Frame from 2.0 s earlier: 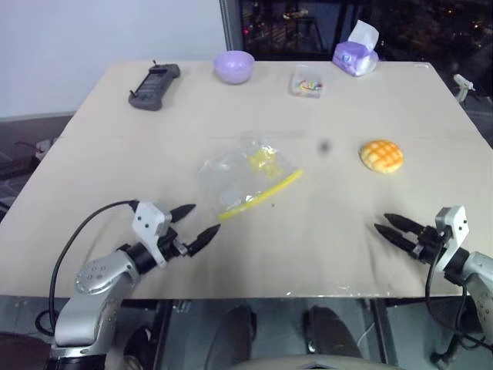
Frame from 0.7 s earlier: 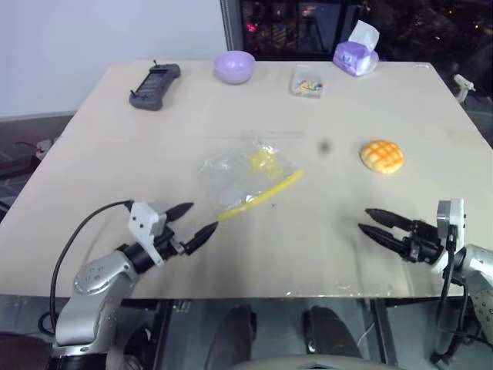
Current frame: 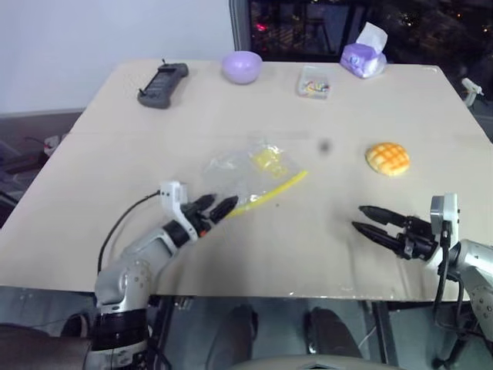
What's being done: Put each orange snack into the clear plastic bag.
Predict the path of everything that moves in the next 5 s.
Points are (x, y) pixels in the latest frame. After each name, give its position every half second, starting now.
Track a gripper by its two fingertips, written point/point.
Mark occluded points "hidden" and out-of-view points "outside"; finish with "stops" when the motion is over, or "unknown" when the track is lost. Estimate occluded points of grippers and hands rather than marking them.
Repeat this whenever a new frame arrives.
clear zip bag with yellow seal: (252, 175) (267, 171) (267, 170) (273, 176) (270, 180) (288, 159) (283, 146) (278, 135) (277, 137) (273, 137) (280, 133)
left gripper: (215, 196)/(238, 197) (260, 194)/(263, 195) (266, 183)/(269, 185) (277, 183)/(280, 185) (277, 193)/(280, 195) (237, 166)/(246, 170) (253, 146)/(261, 158) (263, 132)/(272, 149) (267, 136)/(274, 151) (270, 140)/(272, 143) (267, 139)/(270, 142)
right gripper: (352, 223)/(358, 207) (345, 219)/(354, 203) (330, 211)/(340, 198) (317, 177)/(321, 158) (307, 172)/(305, 168) (321, 149)/(324, 143) (307, 140)/(309, 136) (294, 133)/(297, 129) (288, 134)/(291, 130) (281, 139)/(284, 135) (310, 128)/(313, 124)

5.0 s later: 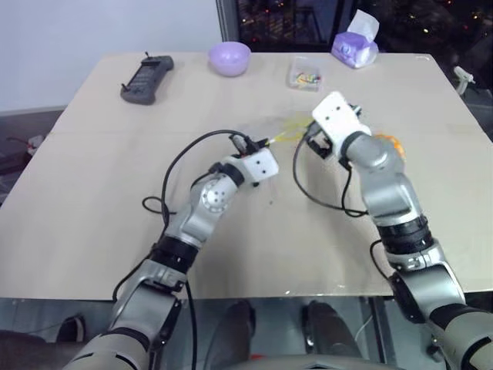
clear zip bag with yellow seal: (280, 133) (287, 132) (284, 135) (286, 142) (280, 135) (275, 129) (271, 131) (270, 132) (276, 134) (285, 136) (288, 141)
round orange bun: (383, 155) (383, 155) (383, 155) (383, 155) (383, 155) (383, 155) (378, 153) (373, 153) (343, 152) (303, 151) (303, 147)
left gripper: (267, 139)/(270, 142) (271, 136)/(273, 140) (274, 140)/(276, 143) (285, 149)/(287, 153) (269, 142)/(271, 146) (256, 136)/(258, 140) (253, 140)/(255, 144) (252, 142)/(254, 145) (257, 142)/(259, 145) (266, 143)/(268, 146) (284, 153)/(285, 157)
right gripper: (310, 128)/(313, 124) (319, 133)/(321, 129) (310, 135)/(313, 130) (297, 155)/(299, 150) (297, 162)/(307, 141) (315, 158)/(338, 126) (363, 158)/(389, 149) (375, 159)/(386, 158) (349, 156)/(356, 158) (311, 154)/(317, 156) (309, 150)/(314, 151)

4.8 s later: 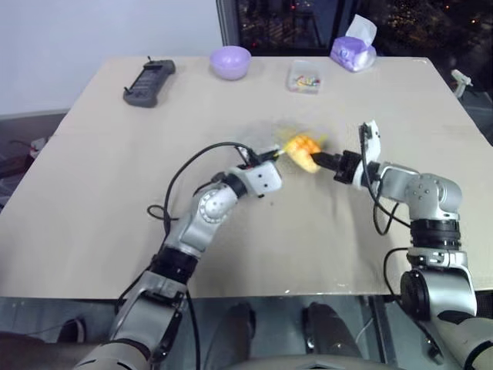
clear zip bag with yellow seal: (286, 139) (291, 144) (295, 149) (296, 151) (298, 150) (303, 118) (302, 125) (304, 133) (306, 140) stops
round orange bun: (303, 153) (303, 139) (303, 150) (302, 151) (305, 150) (302, 126) (298, 134) (299, 139) (300, 144) stops
left gripper: (278, 150)/(280, 153) (292, 158)/(293, 163) (280, 148)/(282, 152) (279, 147)/(281, 151) (278, 147)/(280, 151) (270, 90)/(273, 94) (264, 103)/(267, 108) (273, 108)/(276, 113) (282, 113)/(284, 119) (286, 115)/(287, 121) (286, 114)/(288, 121)
right gripper: (310, 156)/(317, 157) (306, 140)/(311, 143) (314, 169)/(320, 167) (337, 184)/(351, 167) (340, 169)/(346, 158) (349, 120)/(351, 116) (357, 126)/(369, 113) (329, 125)/(335, 114) (300, 124)/(301, 116) (287, 125)/(288, 114) (287, 125)/(288, 114)

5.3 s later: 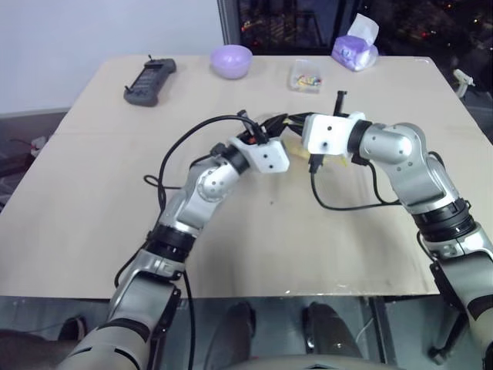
clear zip bag with yellow seal: (307, 143) (308, 142) (309, 142) (291, 143) (297, 147) (305, 152) (310, 146) stops
round orange bun: (302, 145) (303, 145) (305, 143) (291, 152) (294, 157) (299, 158) (303, 152) stops
left gripper: (287, 114)/(288, 120) (287, 113)/(289, 120) (288, 111)/(290, 118) (260, 114)/(262, 120) (270, 116)/(272, 122) (283, 123)/(284, 129) stops
right gripper: (287, 124)/(287, 116) (288, 123)/(288, 116) (290, 122)/(289, 114) (299, 123)/(304, 100) (283, 133)/(286, 108) (283, 135)/(286, 114) (289, 129)/(289, 123) stops

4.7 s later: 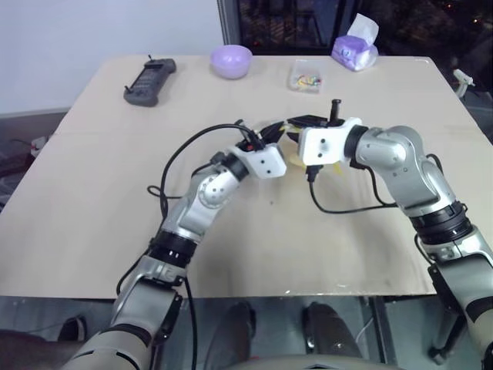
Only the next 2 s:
clear zip bag with yellow seal: (309, 150) (308, 149) (302, 141) (295, 129) (300, 114)
round orange bun: (304, 155) (304, 153) (300, 149) (296, 141) (303, 128)
left gripper: (283, 121)/(285, 128) (283, 120)/(285, 127) (274, 108)/(276, 115) (262, 94)/(265, 101) (263, 78)/(266, 84)
right gripper: (287, 133)/(287, 119) (286, 129)/(286, 121) (298, 123)/(299, 117) (326, 115)/(326, 110) (338, 95)/(340, 90)

